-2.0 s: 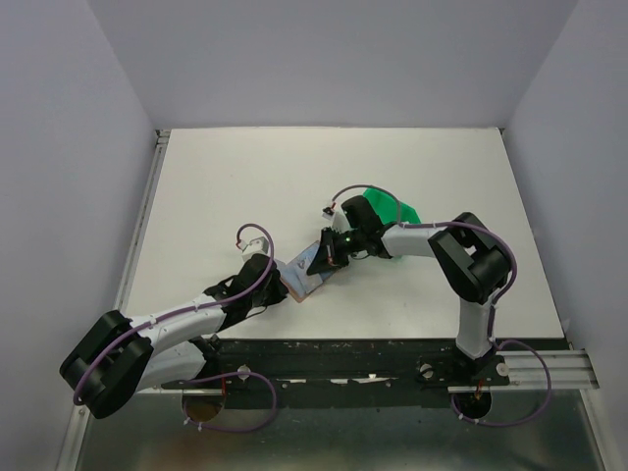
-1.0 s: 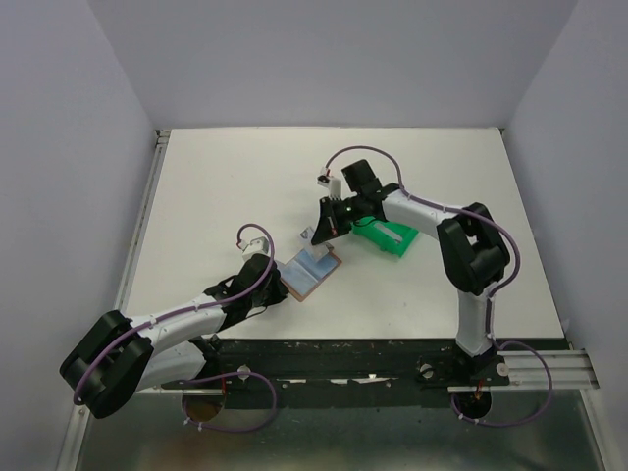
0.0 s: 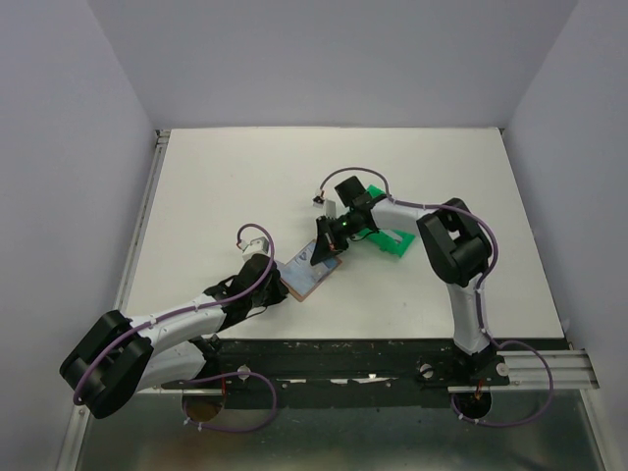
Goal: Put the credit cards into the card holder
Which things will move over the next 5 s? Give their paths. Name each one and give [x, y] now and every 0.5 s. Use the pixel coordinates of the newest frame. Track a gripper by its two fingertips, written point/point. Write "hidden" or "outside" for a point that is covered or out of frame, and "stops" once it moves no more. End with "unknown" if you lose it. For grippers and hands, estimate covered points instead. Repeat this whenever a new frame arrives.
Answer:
brown card holder with blue sleeves: [309, 272] [313, 276] [316, 282] [317, 288] stops
pale printed credit card: [312, 263] [310, 270] [309, 278] [307, 283] [302, 285] [300, 288] stops
robot's right gripper: [312, 263]/[312, 263] [309, 267]/[309, 267] [313, 277]/[313, 277] [308, 282]/[308, 282] [300, 285]/[300, 285] [300, 284]/[300, 284] [298, 286]/[298, 286] [297, 289]/[305, 289] [308, 287]/[319, 286] [307, 286]/[317, 285] [302, 292]/[312, 290]

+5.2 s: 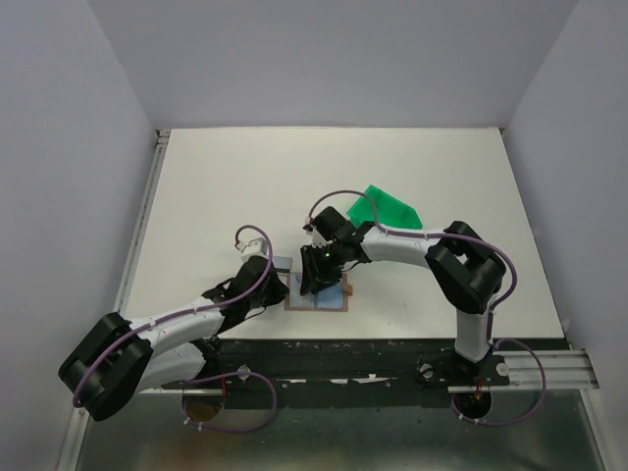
grey credit card with black stripe: [277, 266] [275, 268] [272, 270] [271, 271] [271, 271] [271, 271] [271, 272] [274, 278] [271, 298] [264, 315] [260, 320]
robot's left gripper: [288, 289]/[288, 289] [291, 293]/[291, 293] [292, 298]/[292, 298] [263, 283]/[263, 283] [251, 258]/[251, 258] [255, 246]/[258, 245] [263, 249]/[268, 247] [275, 258]/[278, 257] [282, 279]/[285, 279] [283, 308]/[285, 307] [263, 291]/[270, 289]
robot's right gripper: [301, 293]/[311, 293] [305, 285]/[315, 283] [314, 277]/[325, 274] [288, 259]/[297, 256] [288, 265]/[298, 262] [301, 277]/[311, 275] [311, 280]/[321, 277] [319, 286]/[329, 283] [325, 290]/[335, 287] [330, 295]/[339, 292] [332, 298]/[341, 296]

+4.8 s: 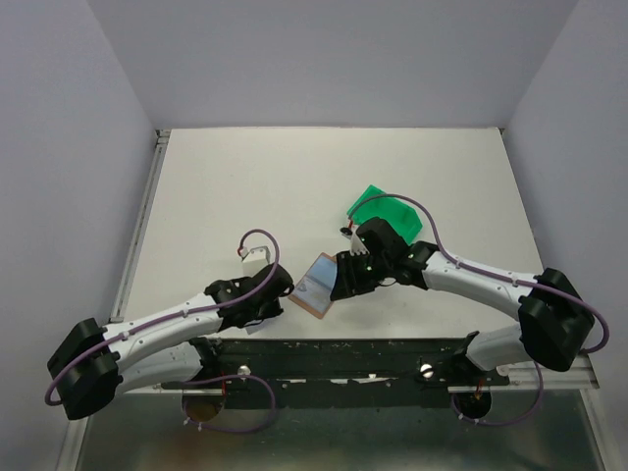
grey credit card with black stripe: [259, 320] [260, 320] [262, 320] [266, 321] [278, 328] [289, 332] [293, 333] [293, 332] [294, 329] [301, 323] [310, 310]
robot's left gripper: [273, 306]/[278, 305] [247, 303]/[254, 300] [246, 310]/[253, 308] [251, 315]/[258, 313] [267, 322]/[273, 320] [276, 327]/[282, 325] [287, 326]/[293, 325] [283, 326]/[288, 325] [280, 331]/[280, 331] [282, 328]/[282, 328] [274, 309]/[280, 307]
robot's right gripper: [331, 298]/[341, 295] [333, 300]/[342, 298] [332, 299]/[342, 297] [333, 298]/[342, 296] [334, 299]/[343, 297] [334, 305]/[343, 304] [322, 323]/[331, 324] [305, 341]/[316, 344] [285, 339]/[295, 343] [294, 338]/[294, 339] [307, 329]/[307, 329]

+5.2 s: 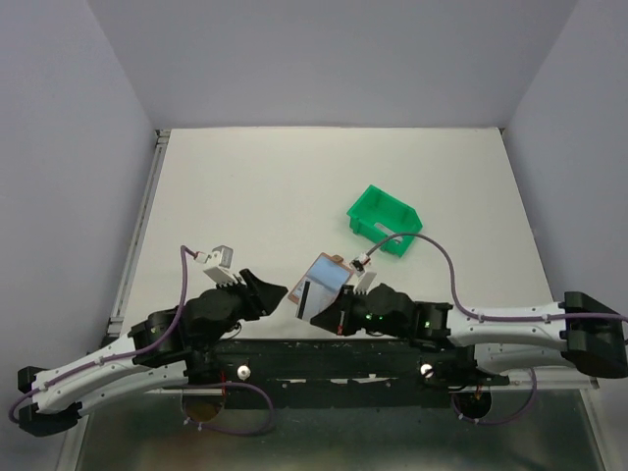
grey credit card with black stripe: [315, 302] [320, 298] [322, 296] [323, 297] [327, 298] [326, 297] [324, 294] [336, 278] [346, 259] [334, 261] [337, 261]
robot's left gripper: [274, 291]/[286, 289] [291, 275]/[306, 279] [313, 282]/[320, 286] [322, 287]/[322, 287] [327, 287]/[327, 287] [324, 288]/[324, 288] [318, 283]/[318, 283] [310, 278]/[318, 285] [300, 293]/[308, 292] [298, 309]/[298, 309] [300, 313]/[300, 313]
robot's right gripper: [313, 318]/[313, 318] [328, 311]/[328, 311] [328, 316]/[328, 316] [336, 306]/[337, 300] [331, 296]/[333, 291] [326, 289]/[327, 285] [327, 289]/[327, 288] [342, 280]/[342, 280] [361, 264]/[361, 264] [332, 261]/[332, 261] [339, 257]/[339, 257]

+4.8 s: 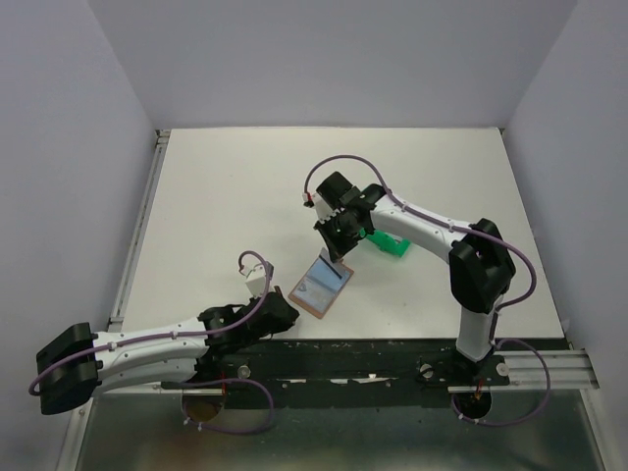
brown card holder with blue sleeves: [321, 285] [321, 285] [328, 293] [335, 303] [334, 305] stops
pale printed credit card: [312, 293] [312, 293] [319, 302] [324, 311] [323, 313] [319, 314] stops
grey credit card with black stripe: [333, 262] [342, 259] [356, 269] [364, 285] [365, 292] [367, 297] [372, 299] [369, 303] [362, 306] stops
robot's left gripper: [298, 312]/[298, 312] [299, 313]/[299, 313] [297, 315]/[297, 315] [297, 315]/[297, 315] [295, 315]/[295, 315] [301, 314]/[301, 314] [296, 304]/[296, 304] [297, 296]/[297, 296] [306, 299]/[306, 299] [321, 306]/[321, 306] [326, 308]/[326, 308]
robot's right gripper: [333, 261]/[333, 261] [347, 253]/[347, 253] [358, 266]/[358, 266] [364, 283]/[364, 283] [362, 289]/[362, 289] [365, 295]/[365, 295] [378, 305]/[378, 305] [369, 302]/[369, 302] [363, 304]/[363, 304] stops

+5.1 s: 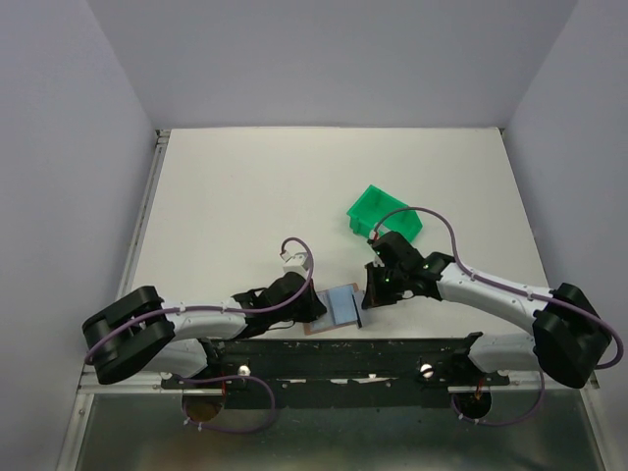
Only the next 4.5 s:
grey credit card with black stripe: [362, 309] [366, 305] [364, 306] [358, 310] [351, 312] [349, 312] [351, 312] [355, 311] stops
robot's left gripper: [326, 308]/[326, 308] [328, 308]/[328, 308] [329, 309]/[329, 309] [329, 309]/[329, 309] [329, 309]/[329, 309] [340, 297]/[340, 297] [329, 308]/[329, 308] stops

